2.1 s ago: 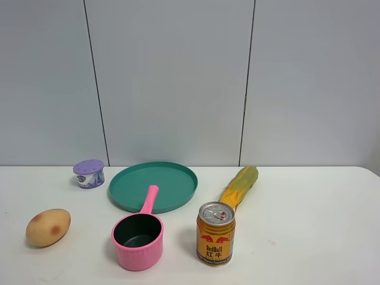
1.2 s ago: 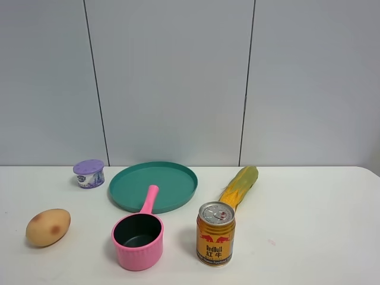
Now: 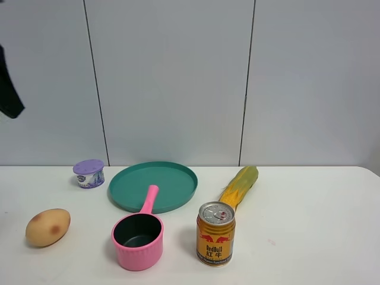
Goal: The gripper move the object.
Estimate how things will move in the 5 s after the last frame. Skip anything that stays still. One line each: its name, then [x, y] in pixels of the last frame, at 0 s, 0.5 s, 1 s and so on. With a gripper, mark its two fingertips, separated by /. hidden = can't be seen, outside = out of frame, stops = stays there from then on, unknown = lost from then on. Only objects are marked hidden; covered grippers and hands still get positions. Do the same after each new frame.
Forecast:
pink saucepan with black interior: [138, 236] [138, 236] [138, 236] [138, 236] [138, 236] [137, 231] [134, 218] [130, 206] [136, 172] [181, 127] [282, 127]
black robot gripper: [0, 123]/[15, 117] [50, 156]/[105, 155] [90, 189]/[136, 207] [104, 193]/[146, 213] [102, 211]/[141, 232] [102, 218]/[133, 236] [103, 211]/[125, 223] [104, 204]/[117, 211] [111, 173]/[118, 176] [151, 129]/[158, 131] [246, 132]/[254, 132]

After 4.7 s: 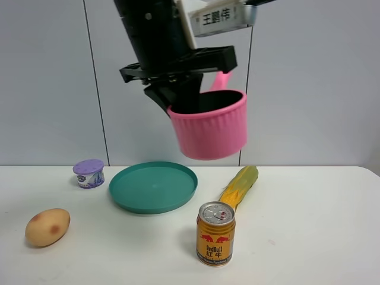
pink saucepan with black interior: [209, 121] [323, 131] [313, 176] [300, 214] [294, 231] [294, 241] [296, 246] stops
black robot gripper: [178, 123]/[185, 125] [285, 136]/[293, 136] [284, 179]/[291, 181] [280, 213]/[287, 217] [279, 229]/[285, 234] [275, 224]/[293, 243] [267, 206]/[298, 237] [211, 163]/[246, 189] [125, 106]/[159, 119] [38, 49]/[72, 49] outside

